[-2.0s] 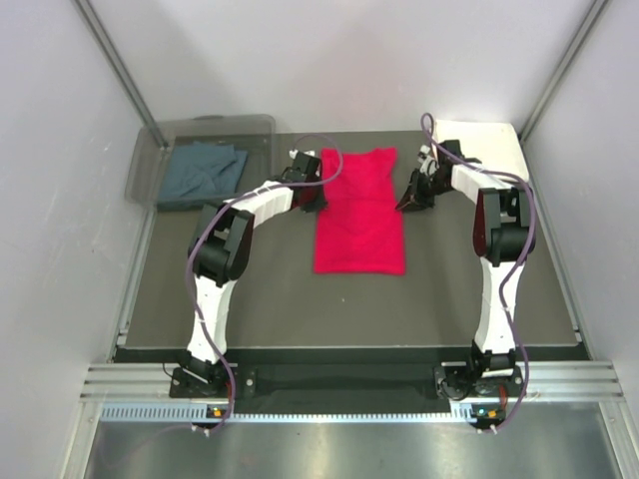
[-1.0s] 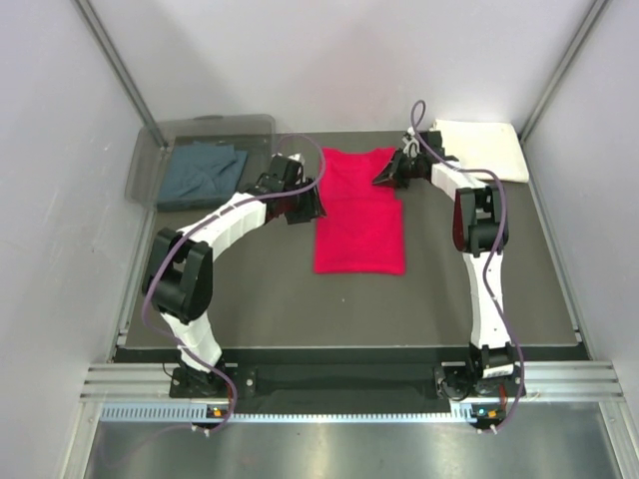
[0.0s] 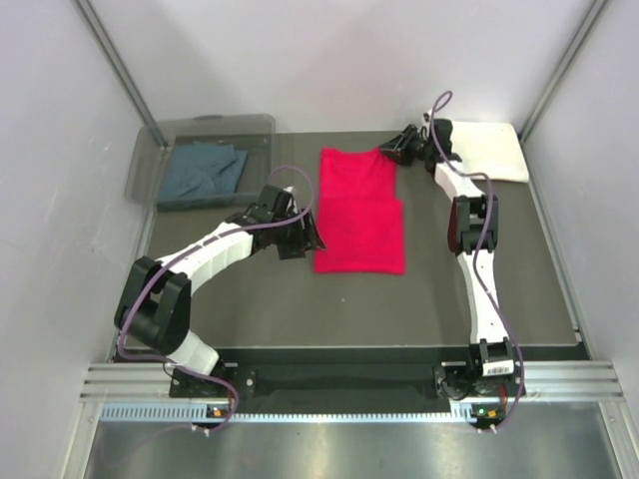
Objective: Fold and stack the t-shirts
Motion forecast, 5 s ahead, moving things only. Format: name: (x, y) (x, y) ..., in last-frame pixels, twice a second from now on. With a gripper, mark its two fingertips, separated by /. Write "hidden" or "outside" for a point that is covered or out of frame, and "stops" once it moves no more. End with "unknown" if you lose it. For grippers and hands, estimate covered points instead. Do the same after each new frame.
red t-shirt: (359, 213) (359, 213) (359, 213) (359, 213) (359, 213) (359, 213) (354, 228) (347, 260) (345, 263) (344, 246) (343, 229)
robot's left gripper: (306, 255)/(325, 249) (304, 287)/(317, 274) (305, 299)/(314, 281) (319, 285)/(326, 268) (319, 274)/(322, 262) (322, 266)/(322, 266) (321, 286)/(321, 286) (315, 321)/(315, 321) (311, 316)/(311, 316) (301, 234)/(301, 234) (306, 195)/(306, 195)
robot's right gripper: (378, 148)/(381, 152) (402, 159)/(416, 169) (394, 280)/(410, 294) (399, 275)/(407, 293) (396, 266)/(400, 282) (396, 271)/(397, 273) (401, 281)/(401, 281) (393, 318)/(393, 318) (390, 317)/(390, 317) (391, 241)/(391, 241) (382, 199)/(382, 199)

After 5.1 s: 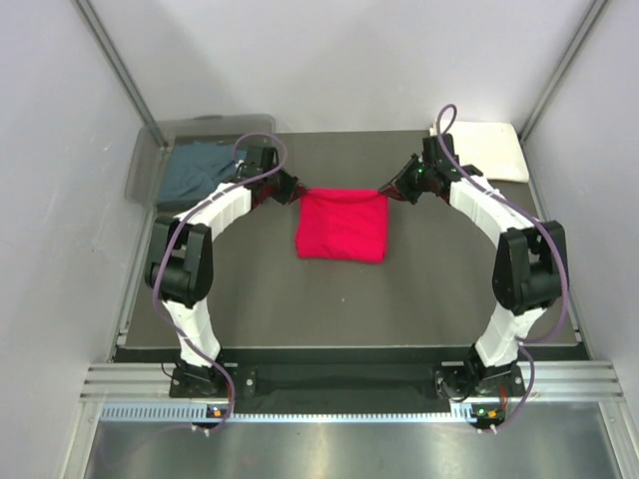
red t-shirt: (342, 225) (341, 220) (340, 217) (341, 216) (342, 212) stops
robot's left gripper: (307, 190)/(307, 190) (311, 187)/(311, 187) (299, 172)/(310, 164) (325, 197)/(330, 194) (315, 180)/(320, 176) (305, 176)/(318, 171) (294, 215)/(309, 211) (288, 235)/(303, 231) (296, 236)/(306, 233) (300, 234)/(300, 234) (285, 234)/(297, 231)
robot's right gripper: (381, 192)/(381, 192) (382, 191)/(382, 191) (400, 172)/(411, 182) (345, 198)/(348, 200) (363, 181)/(366, 186) (393, 165)/(402, 175) (380, 224)/(395, 231) (374, 245)/(386, 250) (374, 243)/(380, 246) (379, 243)/(379, 243) (380, 238)/(393, 242)

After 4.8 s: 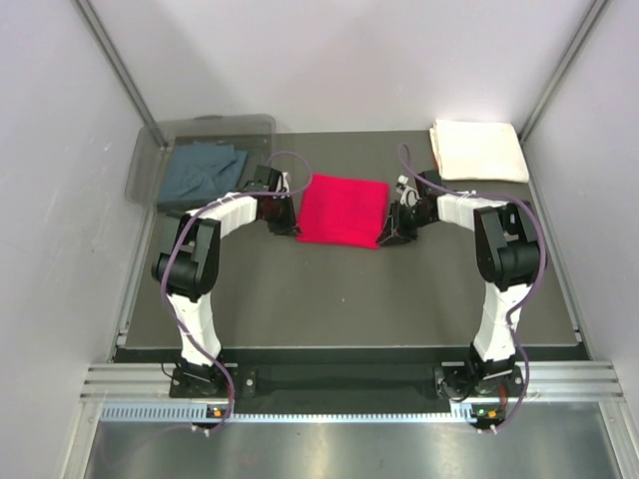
red t-shirt: (342, 211) (342, 211) (342, 211) (342, 211) (342, 211) (339, 207) (339, 205) (339, 208) (364, 203) (426, 169) (465, 139)
robot's left gripper: (298, 234)/(299, 234) (280, 231)/(301, 221) (345, 265)/(358, 251) (362, 251)/(368, 237) (364, 245)/(364, 245) (356, 238)/(356, 238) (357, 233)/(357, 233) (355, 235)/(355, 235) (338, 244)/(343, 238) (316, 263)/(322, 262) (317, 269)/(322, 269)
robot's right gripper: (379, 243)/(381, 244) (405, 223)/(425, 229) (420, 222)/(441, 233) (418, 222)/(439, 234) (398, 212)/(419, 225) (373, 216)/(389, 231) (356, 216)/(371, 233) (357, 205)/(366, 217) (379, 202)/(379, 202) (444, 148)/(444, 148) (467, 122)/(467, 122)

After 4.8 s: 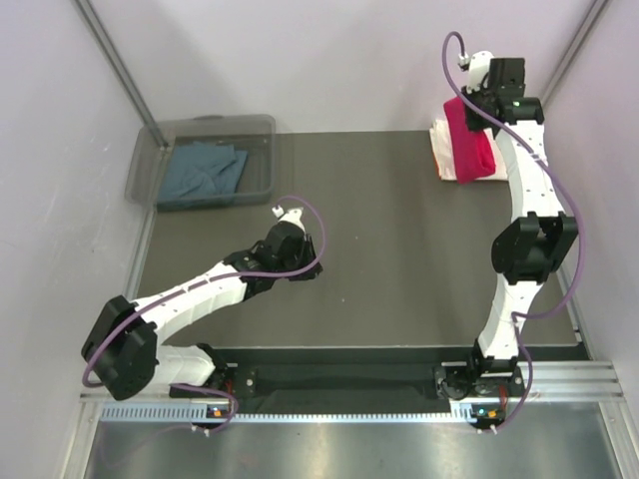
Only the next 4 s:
red t-shirt: (470, 141) (458, 136) (452, 132) (459, 134) (470, 140) (475, 143) (480, 146) stops
robot's left gripper: (316, 269)/(321, 269) (316, 269)/(321, 268) (314, 268)/(319, 268) (314, 272)/(319, 272) (320, 271)/(324, 271) (327, 274)/(330, 273) (326, 274)/(329, 274) (316, 272)/(321, 270) (300, 305)/(302, 300)
robot's right gripper: (468, 121)/(469, 121) (467, 121)/(467, 121) (461, 116)/(461, 116) (476, 114)/(476, 114) (489, 128)/(489, 128) (500, 130)/(501, 130) (512, 129)/(533, 126) (491, 91)/(533, 91) (414, 243)/(438, 256)

